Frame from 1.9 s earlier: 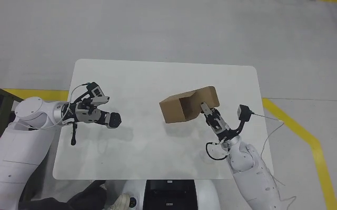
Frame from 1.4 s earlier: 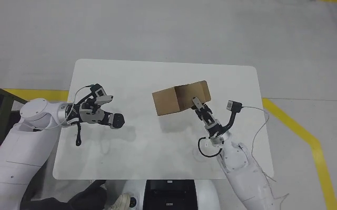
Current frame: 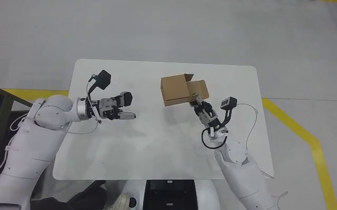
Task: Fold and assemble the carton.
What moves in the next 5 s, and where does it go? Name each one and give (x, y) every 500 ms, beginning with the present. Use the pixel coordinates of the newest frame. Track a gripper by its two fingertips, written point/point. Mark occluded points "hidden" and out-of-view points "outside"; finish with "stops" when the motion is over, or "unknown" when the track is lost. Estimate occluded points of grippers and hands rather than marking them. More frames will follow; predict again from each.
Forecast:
brown cardboard carton: (183, 90) (184, 91) (186, 91) (188, 91) (189, 90) (185, 94) (178, 98) (175, 100) (173, 100) stops
robot's left gripper: (132, 97)/(134, 118) (132, 92)/(138, 120) (131, 87)/(138, 118) (148, 85)/(153, 117) (151, 84)/(155, 117) (152, 82)/(157, 114) (158, 87)/(161, 118) (160, 87)/(162, 118) (159, 87)/(161, 118) (161, 91)/(162, 114) (160, 91)/(162, 112)
robot's right gripper: (193, 94)/(193, 94) (194, 94)/(193, 94) (194, 94)/(193, 94) (199, 98)/(199, 98) (200, 97)/(200, 97) (195, 102)/(195, 102) (187, 105)/(187, 105) (185, 106)/(185, 106) (184, 106)/(184, 106) (183, 105)/(183, 106) (185, 103)/(180, 108)

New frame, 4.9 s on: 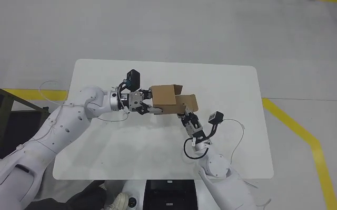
brown cardboard carton: (172, 100) (166, 96) (167, 100) (169, 105) (169, 107) (169, 111) (169, 114) (168, 117) stops
robot's left gripper: (160, 91)/(162, 113) (154, 88)/(156, 108) (157, 93)/(159, 114) (161, 98)/(161, 120) (160, 99)/(159, 118) (162, 103)/(160, 123) (160, 104)/(157, 125) (160, 109)/(155, 130) (158, 107)/(154, 128) stops
robot's right gripper: (183, 104)/(181, 106) (204, 99)/(188, 108) (198, 106)/(175, 117) (199, 101)/(176, 110) (209, 99)/(182, 108) (202, 97)/(177, 108) (219, 93)/(188, 103) (210, 80)/(185, 93) (203, 93)/(179, 104) (202, 89)/(179, 100) (190, 99)/(169, 110)

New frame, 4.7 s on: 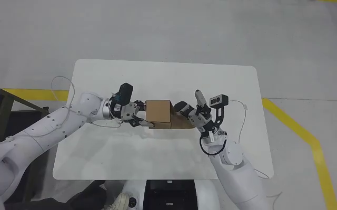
robot's right gripper: (199, 91)/(176, 102) (187, 100)/(166, 111) (204, 103)/(181, 109) (218, 97)/(201, 103) (215, 93)/(202, 108) (201, 102)/(193, 114) (191, 109)/(183, 120) (184, 113)/(177, 122) (180, 114)/(174, 122) (178, 114)/(174, 120) (177, 112)/(174, 117)

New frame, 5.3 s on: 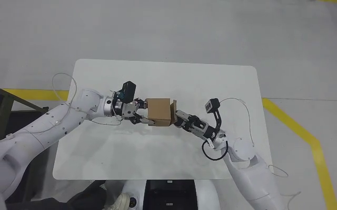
robot's left gripper: (157, 103)/(154, 124) (156, 103)/(154, 124) (157, 103)/(154, 123) (156, 102)/(154, 123) (155, 101)/(153, 121) (155, 101)/(153, 121) (155, 101)/(153, 121) (156, 102)/(154, 122) (156, 102)/(154, 121) (161, 101)/(163, 118) (159, 98)/(163, 121)
robot's right gripper: (177, 112)/(174, 117) (176, 112)/(174, 117) (177, 111)/(176, 115) (173, 112)/(173, 115) (171, 112)/(171, 115) (174, 108)/(174, 110) (171, 109)/(171, 111) (170, 109)/(171, 111) (184, 100)/(181, 108) (200, 97)/(188, 103) (200, 99)/(187, 105)

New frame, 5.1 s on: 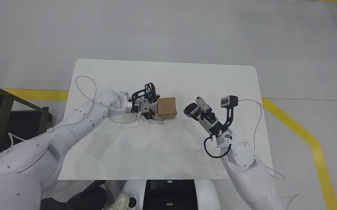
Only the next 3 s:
robot's left gripper: (159, 97)/(162, 121) (151, 94)/(152, 122) (122, 83)/(127, 112) (104, 79)/(113, 107) (99, 76)/(110, 104) stops
robot's right gripper: (199, 99)/(186, 105) (200, 94)/(188, 102) (211, 81)/(207, 87) (222, 76)/(227, 80) (227, 76)/(235, 78) stops

